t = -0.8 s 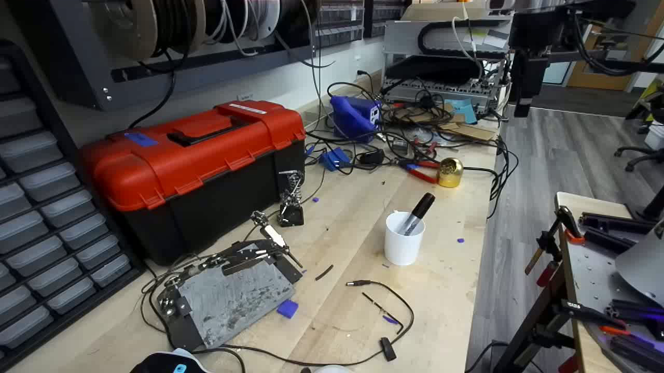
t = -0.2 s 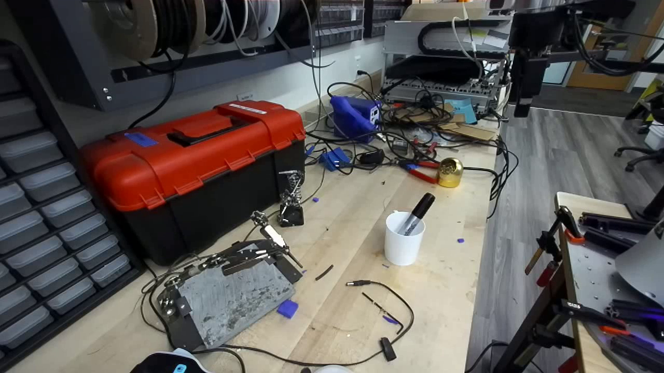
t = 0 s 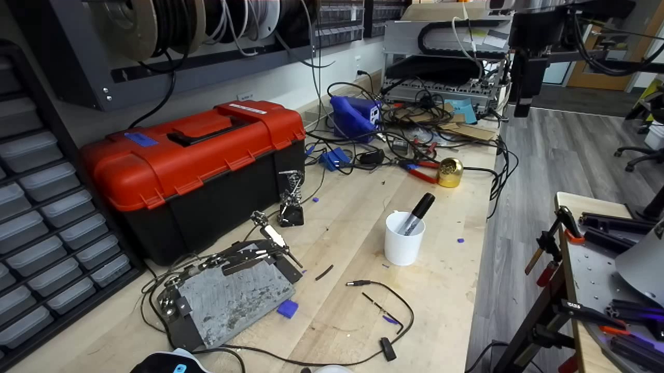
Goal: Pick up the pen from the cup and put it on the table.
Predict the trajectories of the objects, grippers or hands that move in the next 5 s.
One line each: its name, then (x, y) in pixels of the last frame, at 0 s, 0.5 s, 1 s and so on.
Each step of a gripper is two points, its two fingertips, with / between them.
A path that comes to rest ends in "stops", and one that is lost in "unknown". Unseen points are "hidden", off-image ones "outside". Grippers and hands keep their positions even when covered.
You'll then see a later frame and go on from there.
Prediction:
gripper: (513, 101)/(519, 116) (512, 102)/(519, 117) (485, 119)/(492, 136) (454, 134)/(461, 153) (435, 149)/(440, 167) (425, 161)/(431, 180) (426, 172)/(436, 194) (428, 181)/(438, 203) (429, 187)/(439, 210) (425, 190)/(435, 212) (417, 194)/(428, 216)

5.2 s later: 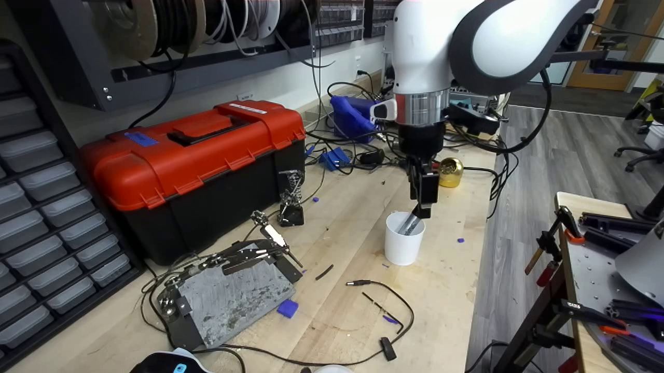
gray marker pen with black cap: (413, 220) (404, 215) (405, 215) (405, 205) (406, 180) (399, 156) (387, 153) (378, 162) (374, 175) (379, 182) (383, 189)
gripper: (415, 198)/(424, 216) (414, 206)/(417, 213) (416, 209)/(419, 215) (418, 193)/(422, 199) (420, 166)/(424, 173) (414, 142)/(417, 148) (402, 141)/(403, 146) (392, 153)/(392, 159) (387, 168)/(387, 173) (389, 172)/(389, 177) (401, 182)/(400, 194)

